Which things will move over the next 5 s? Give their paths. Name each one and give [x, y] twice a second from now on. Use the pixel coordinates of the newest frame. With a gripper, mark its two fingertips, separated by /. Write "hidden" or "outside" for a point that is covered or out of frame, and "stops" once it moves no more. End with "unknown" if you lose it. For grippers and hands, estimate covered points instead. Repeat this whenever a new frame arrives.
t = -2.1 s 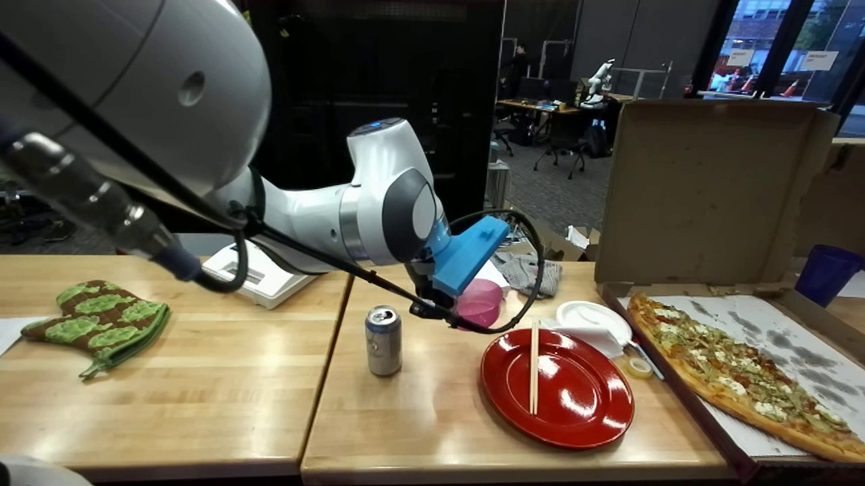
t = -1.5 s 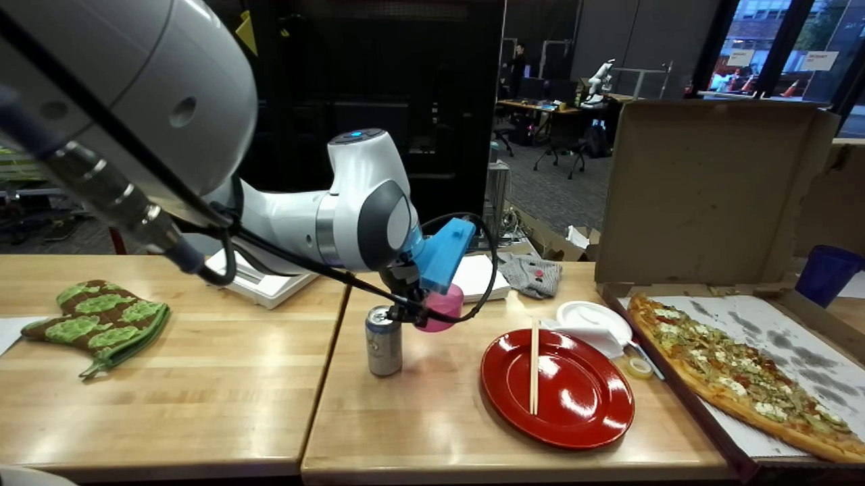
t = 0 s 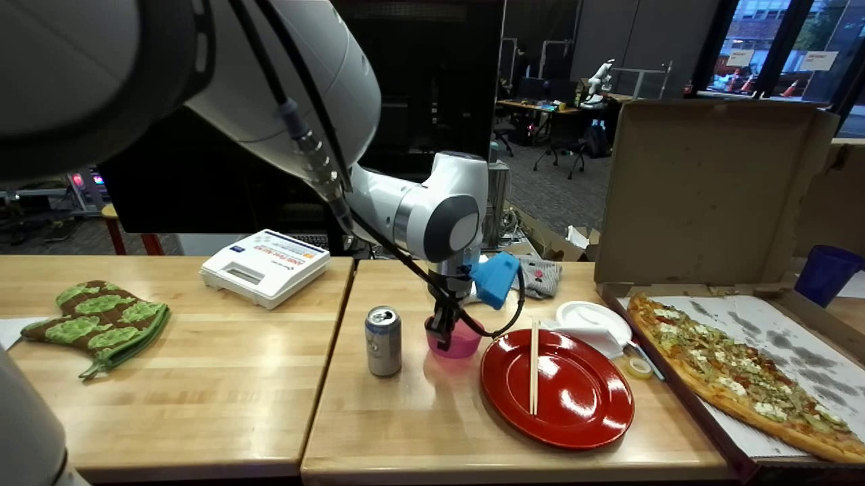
gripper: [444, 347]/[443, 349] [452, 338]/[444, 353] [466, 307]/[449, 336] [474, 303]/[444, 326] [467, 306]/[435, 326] [464, 291]/[424, 300] [487, 295]/[443, 294] [521, 321]/[472, 315] [536, 344]/[485, 341] stops

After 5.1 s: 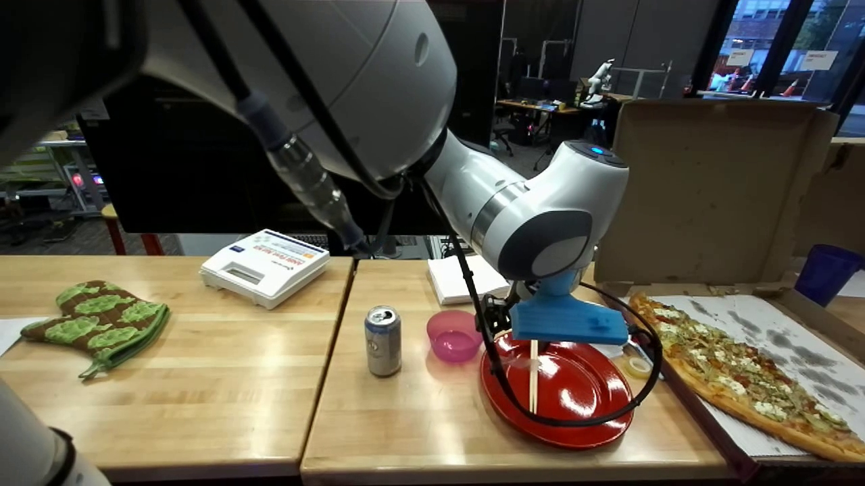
gripper: [539, 348]/[489, 346] [542, 348]/[495, 342] [549, 349]/[504, 342] [556, 362]/[511, 355] [554, 369]/[509, 365] [556, 369]/[511, 366] [558, 365]/[513, 365] [553, 361]/[509, 362] [550, 362]/[512, 363] [542, 363]/[524, 364] [537, 363]/[530, 363]

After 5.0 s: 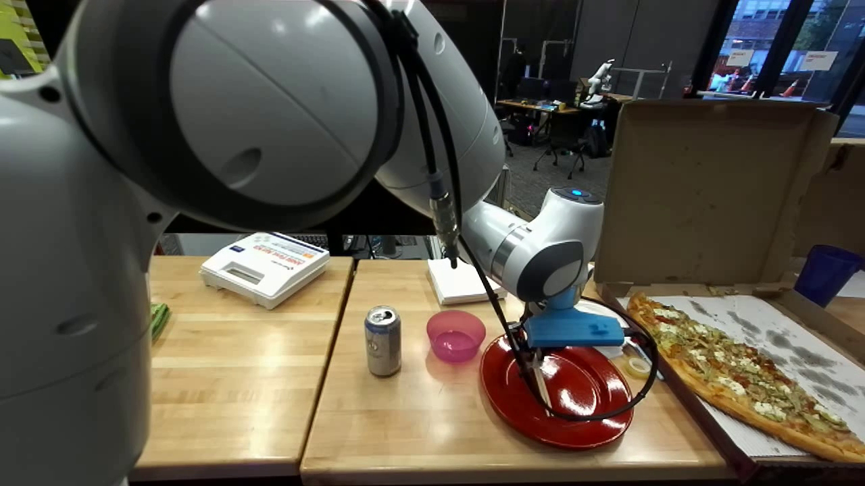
wooden chopsticks: [537, 367] [537, 368] [535, 372] [522, 366] [502, 353] [478, 333] [454, 310] [447, 297] [447, 304] [449, 314] [453, 329]
gripper: [537, 363]/[530, 363] [536, 360]/[529, 361] [536, 357]/[528, 358] [524, 358]/[515, 360] [499, 346]/[491, 349] [473, 324]/[466, 328] [450, 304]/[444, 307] [445, 296]/[439, 299] [445, 300]/[439, 303] [447, 310]/[441, 312] [456, 324]/[449, 326]

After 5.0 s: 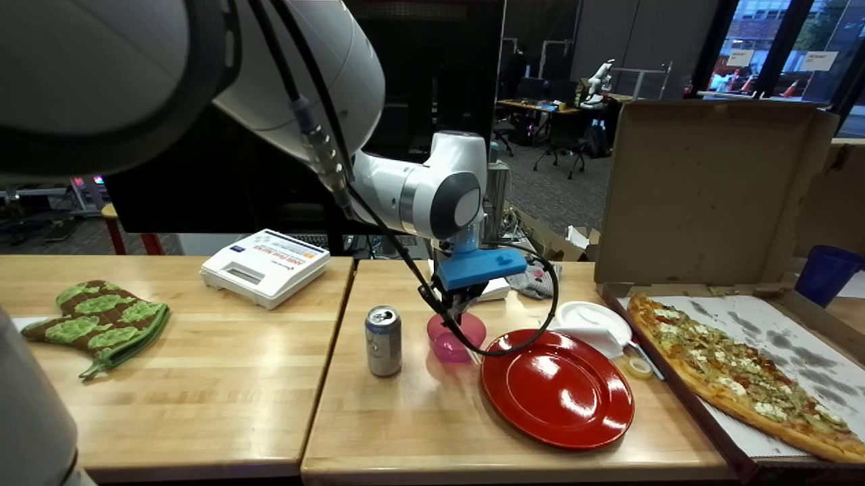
gripper: [456, 324]/[449, 326] [459, 332]/[452, 334] [462, 334]/[447, 338] [474, 329]/[438, 337] [475, 316]/[431, 321] [508, 323]/[459, 322] [535, 331]/[487, 322] [549, 317]/[503, 304] [575, 320]/[529, 303] [590, 331]/[543, 312] [586, 333]/[540, 313]

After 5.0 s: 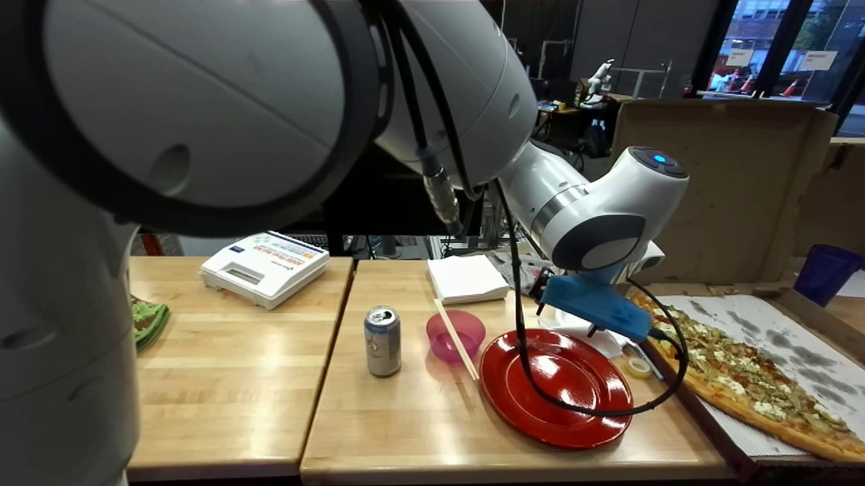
gripper: [586, 333]/[540, 313] [592, 335]/[547, 313] [601, 335]/[557, 309] [601, 331]/[561, 302] [605, 327]/[565, 297] [607, 329]/[570, 298] [606, 327]/[571, 296] [605, 325]/[570, 294] [605, 330]/[572, 297] [616, 347]/[577, 315] [646, 342]/[596, 323]

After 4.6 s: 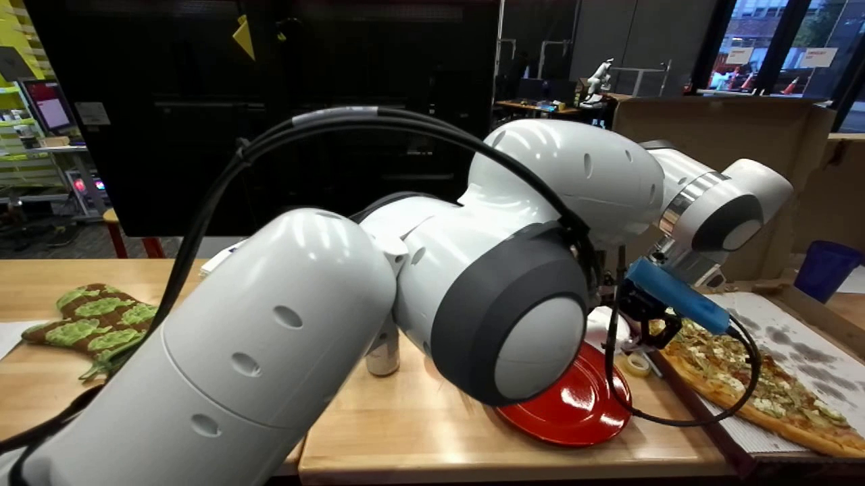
gripper: [623, 351]/[581, 321] [648, 338]/[598, 322] [653, 348]/[602, 338] [653, 350]/[601, 340] [676, 338]/[625, 339] [674, 334]/[630, 347] [671, 319]/[642, 342] [641, 311]/[626, 337] [619, 310]/[609, 335] [606, 316]/[592, 341] [602, 325]/[590, 343]

